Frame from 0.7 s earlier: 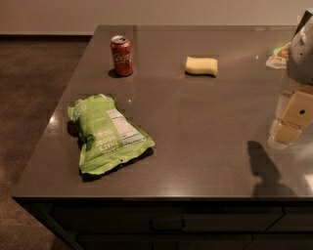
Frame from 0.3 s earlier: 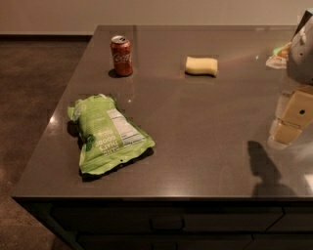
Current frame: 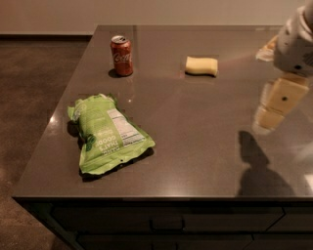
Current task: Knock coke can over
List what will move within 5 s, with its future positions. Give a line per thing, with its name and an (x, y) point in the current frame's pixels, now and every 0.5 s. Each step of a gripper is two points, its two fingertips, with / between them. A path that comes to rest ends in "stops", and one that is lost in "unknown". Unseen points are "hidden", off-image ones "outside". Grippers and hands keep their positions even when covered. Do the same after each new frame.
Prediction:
red Coke can: (122, 56) (122, 56) (122, 56) (122, 56) (122, 56) (122, 56) (122, 56) (122, 56) (122, 56) (123, 52) (134, 52)
robot gripper: (261, 131)/(258, 57) (225, 104)/(233, 43) (199, 90)/(213, 36) (178, 82)/(197, 33) (158, 76)/(178, 31) (138, 71)/(157, 31) (127, 66)/(143, 34) (119, 62)/(130, 39) (112, 58)/(118, 45) (114, 55)/(120, 43) (125, 54)/(130, 42)

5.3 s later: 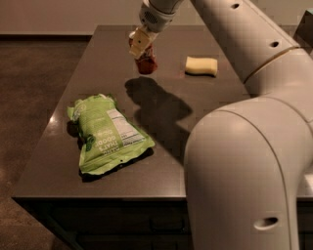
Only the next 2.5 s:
red Coke can: (143, 53) (160, 60) (172, 69) (182, 76) (188, 80) (182, 83)
robot gripper: (134, 56)/(138, 43) (150, 62)/(156, 50) (163, 72)/(170, 59) (172, 80)/(180, 67) (178, 84)/(186, 71) (176, 91)/(187, 67)

